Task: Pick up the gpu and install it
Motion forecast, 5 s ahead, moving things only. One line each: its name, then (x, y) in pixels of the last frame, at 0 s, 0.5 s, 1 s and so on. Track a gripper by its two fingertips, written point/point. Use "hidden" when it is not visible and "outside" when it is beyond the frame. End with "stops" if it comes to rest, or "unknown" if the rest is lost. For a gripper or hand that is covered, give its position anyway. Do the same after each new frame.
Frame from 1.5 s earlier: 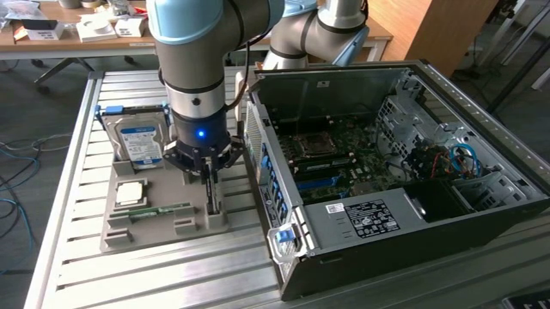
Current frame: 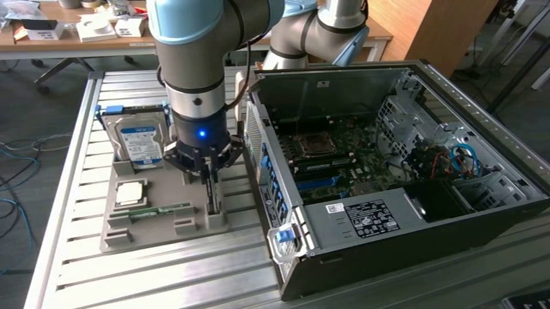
graphics card: (211, 185) (210, 182) (210, 179) (210, 176) (210, 173) (209, 165) (208, 157) (206, 148) (206, 138) (205, 129) (204, 119)
gripper: (217, 181)/(208, 182) (217, 181)/(208, 182) (217, 180)/(208, 182) (216, 177)/(207, 178) (216, 171)/(206, 172) (215, 163)/(205, 164) (214, 154)/(204, 156) (213, 145)/(203, 146) (212, 135)/(201, 137) (211, 126)/(200, 128) (210, 117)/(199, 118)

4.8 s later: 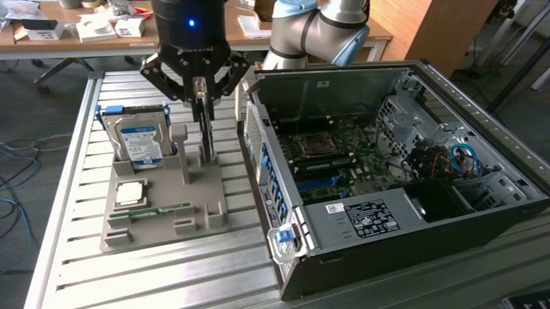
graphics card: (205, 123) (203, 113) (203, 105) (202, 98) (203, 98) (207, 97) (218, 96) (231, 95) (248, 93) (264, 92) (279, 91)
gripper: (211, 121)/(199, 122) (210, 111)/(198, 113) (209, 102)/(197, 104) (208, 96)/(196, 97) (208, 96)/(196, 97) (212, 95)/(200, 97) (221, 95)/(209, 96) (234, 93)/(222, 94) (249, 92)/(238, 93) (265, 90)/(254, 91) (279, 88)/(269, 89)

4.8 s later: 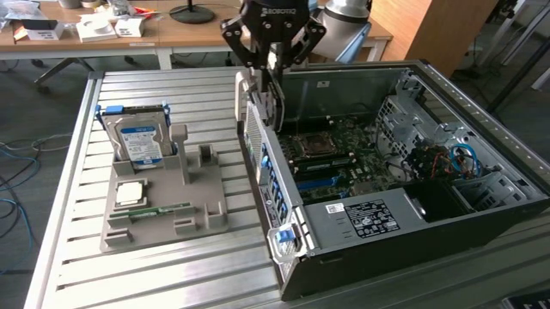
graphics card: (273, 91) (287, 90) (301, 90) (313, 89) (326, 88) (338, 86) (350, 85) (361, 84) (372, 83) (381, 82) (384, 82)
gripper: (274, 89)/(263, 90) (288, 87)/(278, 88) (302, 86)/(292, 87) (316, 85)/(306, 86) (330, 83)/(320, 84) (343, 82)/(333, 83) (356, 81)/(346, 81) (368, 79)/(359, 80) (380, 78)/(371, 79) (390, 77)/(382, 78) (391, 77)/(382, 78)

